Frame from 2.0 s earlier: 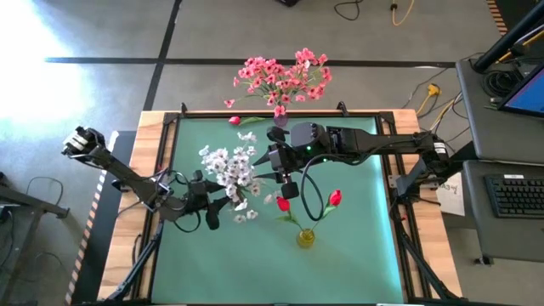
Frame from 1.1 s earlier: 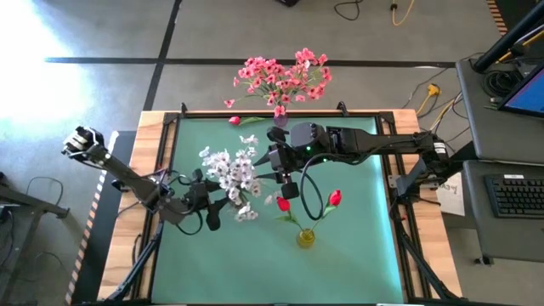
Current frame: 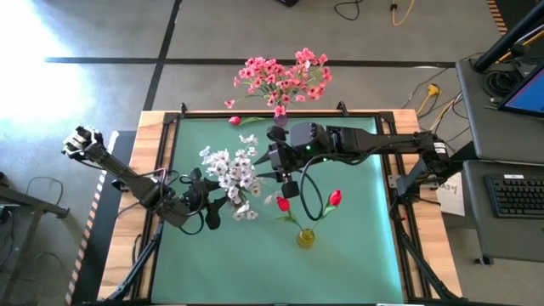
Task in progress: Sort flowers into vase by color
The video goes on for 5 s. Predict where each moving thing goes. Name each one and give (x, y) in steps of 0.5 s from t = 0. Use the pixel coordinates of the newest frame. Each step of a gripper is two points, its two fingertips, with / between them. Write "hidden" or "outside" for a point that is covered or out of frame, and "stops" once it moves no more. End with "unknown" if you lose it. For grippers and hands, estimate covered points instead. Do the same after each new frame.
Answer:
robot's left gripper: (229, 184)/(234, 194) (230, 184)/(234, 194) (230, 184)/(234, 194) (230, 184)/(234, 194) (227, 179)/(232, 188) (226, 177)/(231, 186) (226, 178)/(231, 187) (224, 178)/(228, 187) (225, 176)/(229, 187) (228, 172)/(234, 183) (228, 172)/(231, 176)

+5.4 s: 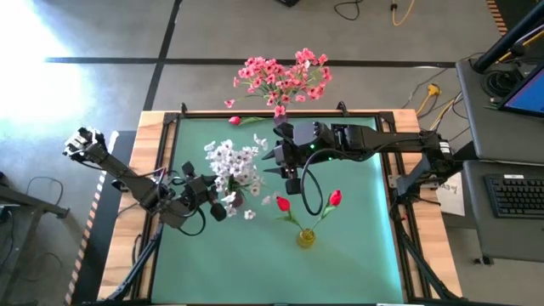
robot's left gripper: (229, 174)/(230, 174) (229, 174)/(229, 174) (228, 176)/(228, 176) (229, 178)/(229, 178) (227, 178)/(227, 178) (231, 186)/(231, 186) (232, 189)/(232, 189) (232, 190)/(232, 190) (232, 190)/(234, 194) (232, 195)/(236, 202) (226, 193)/(231, 203)

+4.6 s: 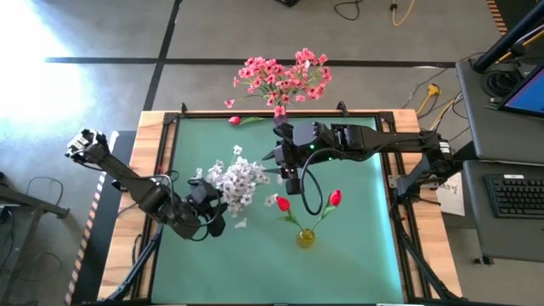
robot's left gripper: (231, 194)/(235, 201) (224, 193)/(229, 203) (217, 191)/(221, 203) (221, 171)/(225, 185) (227, 132)/(231, 146) (220, 115)/(222, 127) (218, 113)/(219, 122) (225, 116)/(226, 124) (232, 114)/(232, 121) (234, 113)/(235, 118) (238, 115)/(238, 125)
robot's right gripper: (265, 171)/(263, 161) (263, 170)/(262, 160) (266, 167)/(264, 157) (287, 160)/(286, 149) (311, 157)/(310, 147) (313, 159)/(311, 149) (307, 131)/(307, 121) (305, 113)/(306, 103) (299, 116)/(300, 106) (296, 93)/(298, 83) (298, 95)/(300, 86)

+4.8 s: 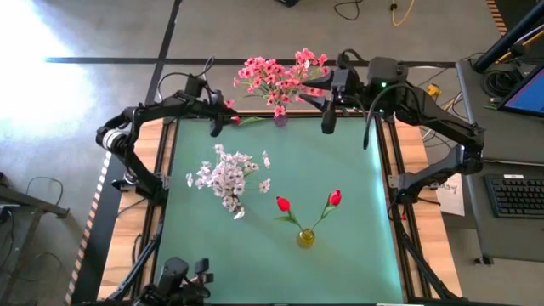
robot's left gripper: (236, 114)/(237, 121) (240, 117)/(241, 129) (241, 118)/(242, 129) (242, 117)/(244, 128) (242, 119)/(245, 130) (241, 117)/(244, 127) (242, 119)/(244, 127) (241, 122)/(242, 128) (234, 126)/(234, 126) (232, 131)/(232, 132) (240, 123)/(241, 129)

